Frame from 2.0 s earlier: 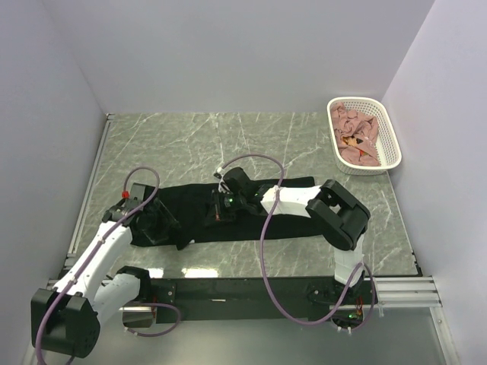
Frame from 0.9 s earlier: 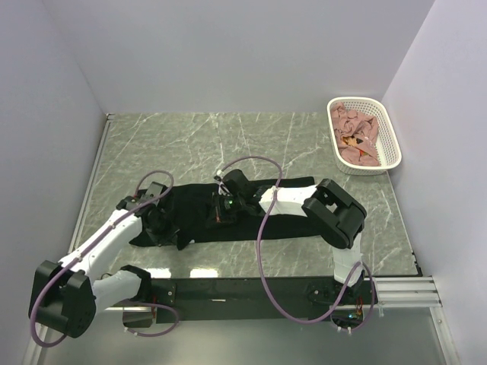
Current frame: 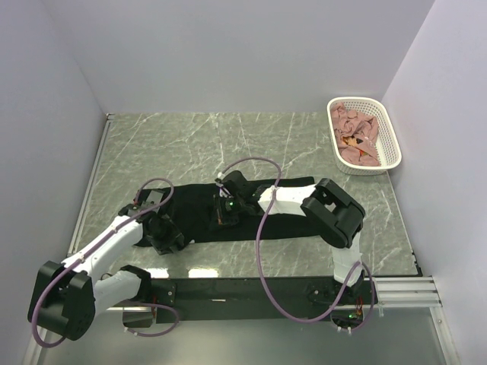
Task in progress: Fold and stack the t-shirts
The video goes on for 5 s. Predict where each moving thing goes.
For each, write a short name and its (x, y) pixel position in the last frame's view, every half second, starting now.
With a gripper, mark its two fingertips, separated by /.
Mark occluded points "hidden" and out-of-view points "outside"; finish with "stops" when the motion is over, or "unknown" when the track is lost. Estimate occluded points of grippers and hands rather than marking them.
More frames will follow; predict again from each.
robot's left gripper: (173, 251)/(182, 244) (180, 245)/(180, 245) (175, 238)/(175, 238) (170, 244)/(170, 244) (174, 243)/(174, 243) (171, 236)/(179, 230) (169, 223)/(173, 220) (154, 224)/(157, 220) (144, 204)/(152, 196) (144, 202)/(149, 197) (144, 181)/(148, 178)
robot's right gripper: (209, 229)/(209, 229) (210, 230)/(210, 230) (211, 231)/(211, 231) (214, 230)/(214, 230) (214, 229)/(217, 228) (228, 211)/(238, 209) (243, 222)/(252, 221) (273, 215)/(281, 216) (291, 200)/(299, 203) (304, 197)/(310, 202) (299, 175)/(304, 179)

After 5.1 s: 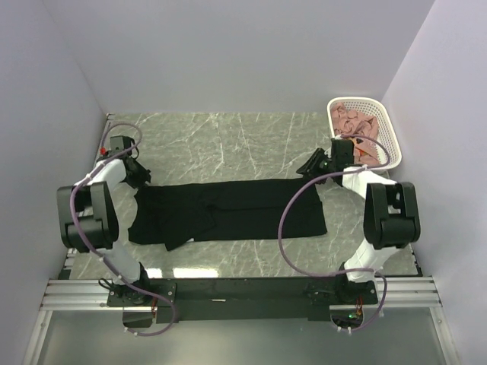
black t-shirt: (224, 211) (223, 211) (223, 211) (223, 211) (223, 211) (224, 211) (216, 211) (214, 198) stops
robot's left gripper: (147, 184)/(149, 182) (141, 188)/(143, 187) (131, 184)/(139, 175) (153, 185)/(168, 174) (167, 215)/(179, 205) (171, 179)/(186, 174) (187, 151)/(206, 149) (199, 138)/(220, 137) (191, 111)/(214, 106) (174, 194)/(197, 185) (176, 235)/(196, 223)
robot's right gripper: (298, 171)/(303, 176) (302, 177)/(307, 181) (306, 173)/(312, 178) (278, 185)/(285, 186) (268, 205)/(276, 204) (250, 231)/(258, 229) (208, 259)/(215, 255) (212, 248)/(222, 242) (250, 237)/(263, 235) (257, 247)/(267, 246) (257, 249)/(266, 248)

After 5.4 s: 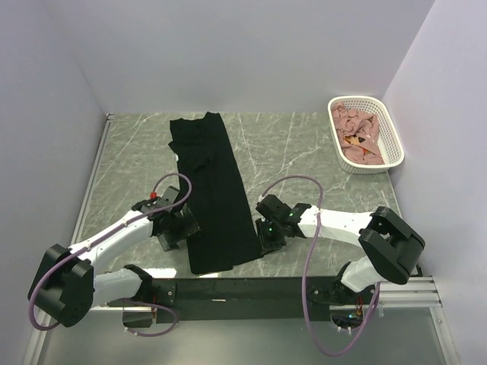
black t-shirt: (214, 198) (220, 206) stops
robot's left gripper: (179, 246)/(198, 235) (174, 226)/(189, 213) (170, 171)/(180, 160) (168, 159)/(178, 150) (173, 154)/(179, 149) (177, 156)/(177, 155) (173, 157)/(173, 157) (172, 152)/(172, 152) (176, 146)/(176, 146) (171, 152)/(172, 151) (167, 167)/(179, 159)
robot's right gripper: (259, 253)/(262, 253) (268, 263)/(268, 263) (270, 264)/(270, 264) (269, 264)/(272, 264) (270, 264)/(275, 263) (271, 263)/(278, 262) (271, 262)/(278, 261) (271, 261)/(278, 260) (266, 248)/(272, 246) (257, 238)/(262, 236) (263, 242)/(268, 240)

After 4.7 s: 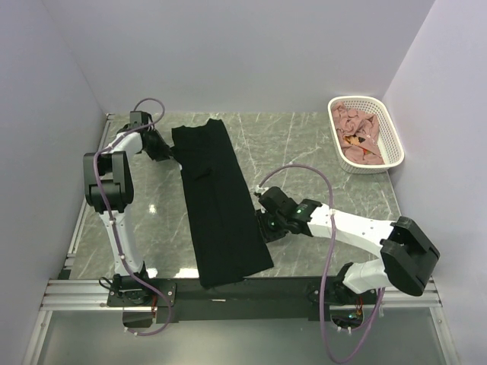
robot's left gripper: (170, 158)/(174, 155) (179, 166)/(190, 161) (190, 186)/(199, 177) (191, 182)/(196, 173) (193, 179)/(197, 173) (197, 177)/(197, 177) (195, 179)/(197, 176) (185, 197)/(196, 186) (189, 260)/(206, 252) (196, 277)/(212, 273) (202, 285)/(206, 284)
robot's right gripper: (259, 240)/(265, 238) (265, 244)/(270, 242) (266, 246)/(271, 244) (268, 247)/(273, 245) (268, 247)/(273, 245) (268, 247)/(273, 245) (268, 249)/(273, 247) (271, 257)/(278, 255) (264, 262)/(271, 261) (267, 264)/(267, 263) (267, 264)/(267, 264)

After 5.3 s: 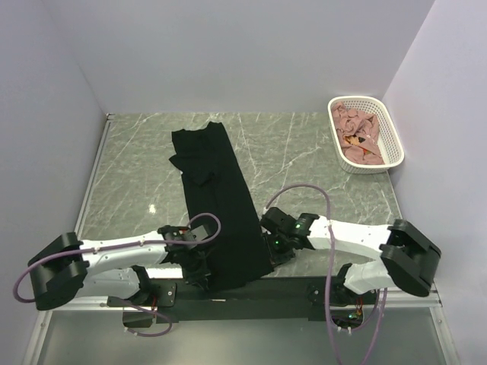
black t-shirt: (221, 210) (217, 198) (214, 188) (213, 183) (213, 182) (213, 182) (213, 182) (213, 183) (214, 185) (215, 187) (217, 194)
robot's left gripper: (207, 288)/(207, 288) (204, 256)/(204, 256) (188, 213)/(188, 213) (186, 193)/(186, 193) (186, 195)/(186, 195) (174, 194)/(186, 186) (207, 211)/(209, 210) (209, 223)/(211, 222) (208, 225)/(210, 223) (206, 234)/(209, 232) (200, 244)/(203, 242)
robot's right gripper: (270, 266)/(270, 266) (269, 243)/(269, 243) (249, 196)/(249, 196) (245, 179)/(245, 179) (244, 179)/(244, 179) (242, 175)/(248, 174) (224, 191)/(225, 191) (223, 165)/(224, 165) (223, 194)/(226, 195) (245, 223)/(247, 224) (252, 236)/(255, 238)

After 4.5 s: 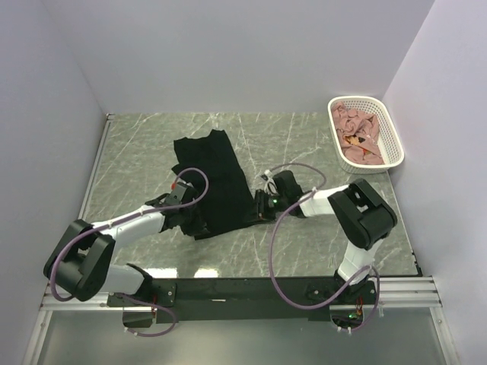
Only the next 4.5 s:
robot's left gripper: (206, 232)/(209, 231) (199, 246)/(202, 244) (199, 247)/(200, 247) (190, 229)/(191, 228) (188, 199)/(188, 198) (186, 195)/(188, 193) (171, 206)/(188, 196) (179, 242)/(197, 233) (183, 245)/(200, 237) (186, 248)/(203, 241)
robot's right gripper: (244, 222)/(247, 222) (253, 238)/(256, 240) (245, 229)/(247, 230) (247, 211)/(249, 212) (235, 188)/(238, 189) (243, 184)/(246, 186) (257, 205)/(267, 206) (257, 231)/(267, 230) (258, 231)/(265, 230) (260, 231)/(260, 231)

